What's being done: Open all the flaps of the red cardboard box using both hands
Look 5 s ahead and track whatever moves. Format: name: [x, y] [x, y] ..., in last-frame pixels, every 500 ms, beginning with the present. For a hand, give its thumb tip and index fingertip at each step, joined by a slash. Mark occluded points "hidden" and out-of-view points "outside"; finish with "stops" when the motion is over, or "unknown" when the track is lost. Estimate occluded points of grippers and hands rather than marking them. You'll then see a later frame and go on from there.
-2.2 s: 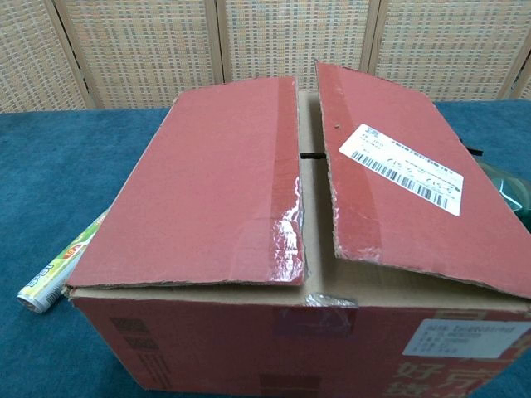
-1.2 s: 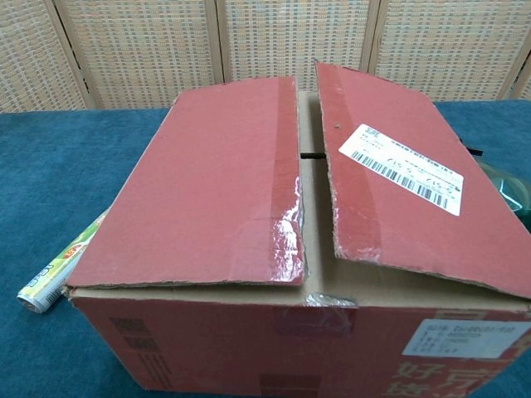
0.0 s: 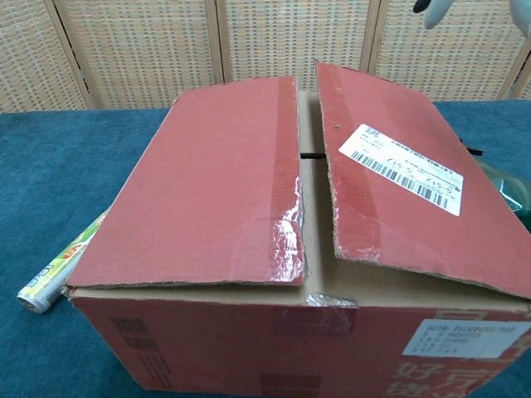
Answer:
right robot hand: [512, 0]/[428, 27] [415, 6]/[345, 52] [360, 30]/[302, 83] [346, 54]/[297, 104] [351, 66]/[310, 117] [368, 47]/[328, 103] [390, 19]/[349, 78] [415, 0]/[372, 45] [451, 0]/[407, 20] outside outside

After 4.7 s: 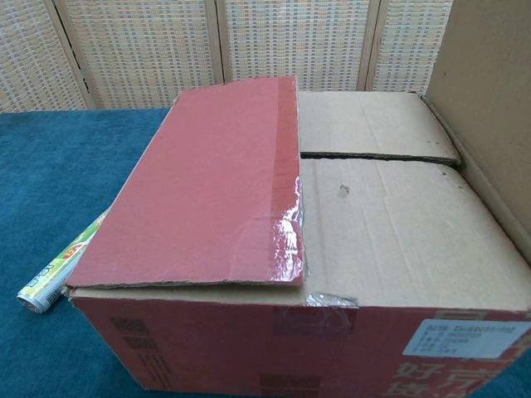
left robot hand: outside outside outside outside [69, 147]/[148, 76] [195, 149]/[280, 82] [353, 139]/[377, 128] [356, 168]/[354, 156] [333, 176]/[317, 160] [319, 141]/[301, 126] [270, 68]/[253, 79]

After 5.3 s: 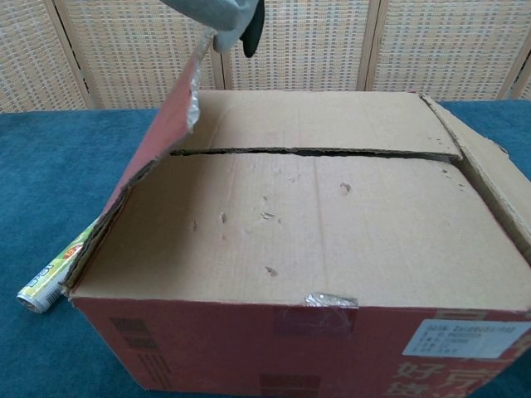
left robot hand: [235, 21]/[219, 50] [152, 2]/[160, 8] [68, 6]/[75, 20] [0, 24]/[6, 42] [17, 81]/[54, 51] [105, 127]/[160, 51] [169, 145]/[207, 66] [199, 153]/[229, 73] [212, 148]/[237, 65] [206, 106]/[230, 28] [195, 45]/[219, 0]

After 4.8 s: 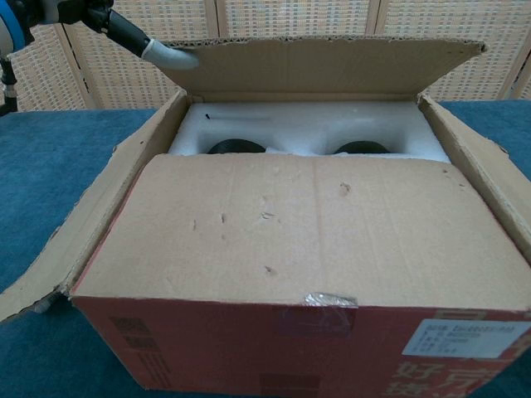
left robot hand: [197, 63]/[221, 0] [193, 18]/[217, 0] [206, 22]/[226, 0] [202, 33]/[220, 0] [187, 27]/[205, 0] [190, 26]/[192, 13] [181, 13]/[181, 49] [177, 44]/[182, 98] [189, 105]/[190, 140] [200, 121]/[200, 152] [199, 93]/[201, 138]

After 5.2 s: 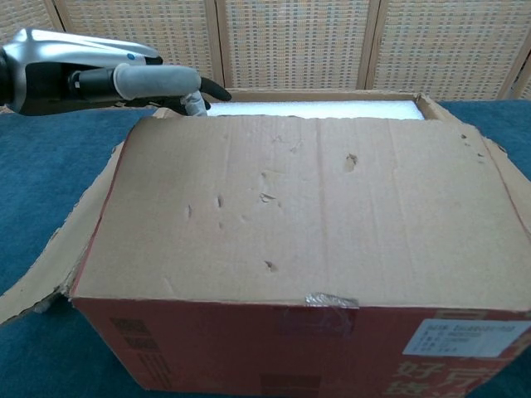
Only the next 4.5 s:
left robot hand: [198, 81]/[202, 133] [165, 15]/[204, 101] [86, 0]/[196, 80] [27, 19]/[198, 129] [15, 124]/[87, 257] [0, 126]/[26, 229] [0, 50]/[60, 125] outside outside outside

